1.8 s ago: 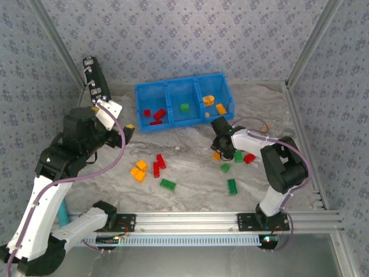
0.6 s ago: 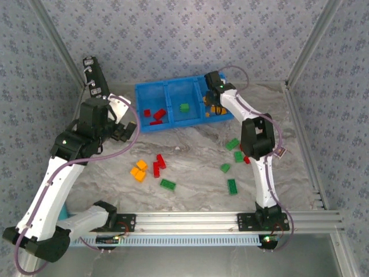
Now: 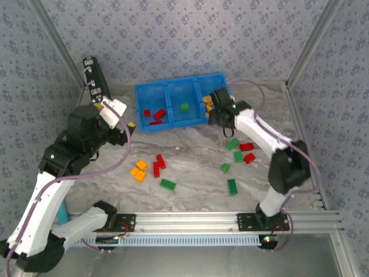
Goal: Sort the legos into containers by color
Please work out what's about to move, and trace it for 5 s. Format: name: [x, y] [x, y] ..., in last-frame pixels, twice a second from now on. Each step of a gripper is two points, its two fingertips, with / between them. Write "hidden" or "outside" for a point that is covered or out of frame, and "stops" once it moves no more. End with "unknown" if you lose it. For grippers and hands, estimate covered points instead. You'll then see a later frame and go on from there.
small green lego brick: [225, 167] [225, 167] [224, 167] hidden hidden [176, 105] stops
robot's right gripper: [215, 120]/[229, 122] [225, 164]/[238, 173] [222, 164]/[231, 172] [220, 152]/[223, 155] [197, 100]/[201, 101] [182, 101]/[187, 101] [183, 112]/[193, 110] [216, 157]/[232, 155] [227, 186]/[244, 187] [230, 188]/[239, 189] [218, 147]/[224, 148]

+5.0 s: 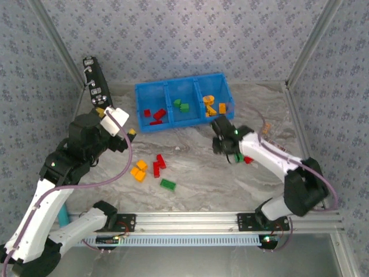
long green lego brick: [168, 185] [168, 185] [168, 185] [168, 185] [168, 185] [168, 185] [168, 185] hidden hidden [168, 184] [171, 162]
robot's right gripper: [219, 149]/[224, 149] [190, 100]/[196, 100] [183, 99]/[188, 98] [181, 105]/[185, 104] [179, 106]/[187, 104] [177, 120]/[186, 113] [164, 177]/[171, 166] [161, 191]/[169, 178] [166, 193]/[173, 179] [169, 188]/[173, 181] [174, 176]/[177, 171]

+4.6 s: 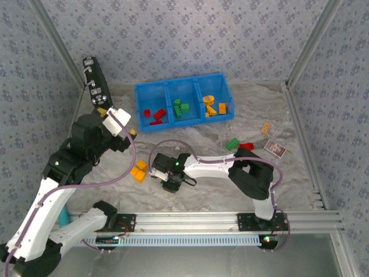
long green lego brick: [168, 184] [172, 156] [175, 128] hidden hidden hidden [189, 113] [189, 113] [189, 113] hidden hidden
robot's right gripper: [170, 187]/[172, 181] [176, 169]/[179, 164] [181, 129]/[186, 126] [178, 113]/[183, 110] [182, 113]/[188, 110] [182, 115]/[191, 111] [164, 140]/[172, 134] [160, 158]/[169, 153] [157, 159]/[166, 156] [159, 158]/[166, 156] [165, 146]/[169, 145]

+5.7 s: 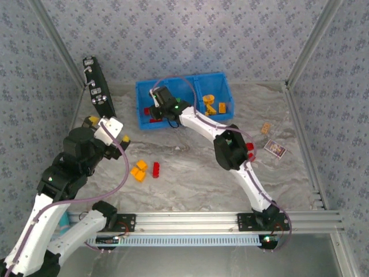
long red lego brick: [156, 170] [156, 170] [156, 170] [156, 170] [157, 170] [157, 170] [167, 152] hidden hidden hidden [156, 104]
robot's left gripper: [101, 120]/[125, 135] [96, 122]/[121, 137] [95, 122]/[120, 137] [92, 125]/[119, 139] [90, 129]/[117, 143] [89, 129]/[116, 143] [88, 128]/[116, 142] [91, 126]/[117, 141] [94, 125]/[120, 140] stops
robot's right gripper: [153, 111]/[158, 109] [151, 116]/[158, 112] [151, 122]/[158, 118] [156, 155]/[164, 155] [152, 167]/[163, 168] [155, 170]/[161, 170] [166, 142]/[170, 142] [156, 106]/[160, 104] [156, 105]/[163, 102] [148, 121]/[159, 115] [135, 157]/[148, 148]

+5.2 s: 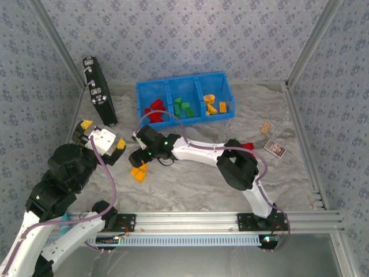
small orange lego brick: [142, 165] hidden hidden hidden hidden hidden hidden hidden [217, 99] hidden [217, 99]
small orange lego brick: [134, 171] [134, 171] [134, 171] [134, 171] [134, 171] [134, 171] [134, 171] hidden hidden [135, 164] [140, 132]
robot's left gripper: [95, 123]/[121, 138] [95, 123]/[121, 138] [95, 123]/[121, 138] [97, 122]/[122, 137] [101, 115]/[126, 127] [116, 148]/[138, 144] [120, 172]/[137, 161] [126, 173]/[139, 164] [129, 175]/[139, 168] [131, 170]/[136, 166] [135, 129]/[139, 125]
robot's right gripper: [134, 160]/[147, 151] [138, 167]/[149, 159] [142, 165]/[149, 160] [167, 149]/[172, 146] [205, 106]/[210, 104] [219, 99]/[224, 98] [214, 99]/[224, 98] [212, 92]/[224, 91] [210, 85]/[223, 83] [210, 93]/[223, 91] [187, 116]/[196, 111]

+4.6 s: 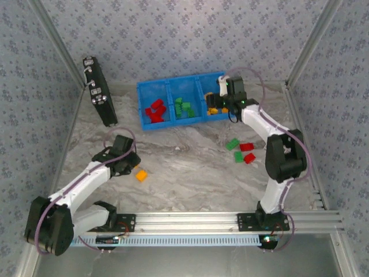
small orange lego brick: [135, 164] [142, 123] [150, 110] [154, 105] [153, 108] [152, 106] [152, 107] [152, 107] [151, 106] [153, 103] [171, 96]
robot's left gripper: [131, 165]/[136, 160] [137, 125]/[140, 120] [145, 107]/[147, 103] [151, 105]/[153, 101] [151, 110]/[153, 106] [148, 109]/[149, 104] [148, 110]/[150, 106] [148, 111]/[149, 106] [148, 110]/[149, 105] [150, 107]/[151, 102] [151, 110]/[153, 100]
robot's right gripper: [210, 98]/[222, 96] [181, 119]/[190, 113] [159, 127]/[165, 115] [152, 121]/[161, 108] [150, 112]/[159, 100] [148, 110]/[154, 100] [149, 114]/[156, 103] [150, 112]/[156, 102] [147, 110]/[151, 103] [149, 107]/[151, 103] [150, 107]/[151, 104]

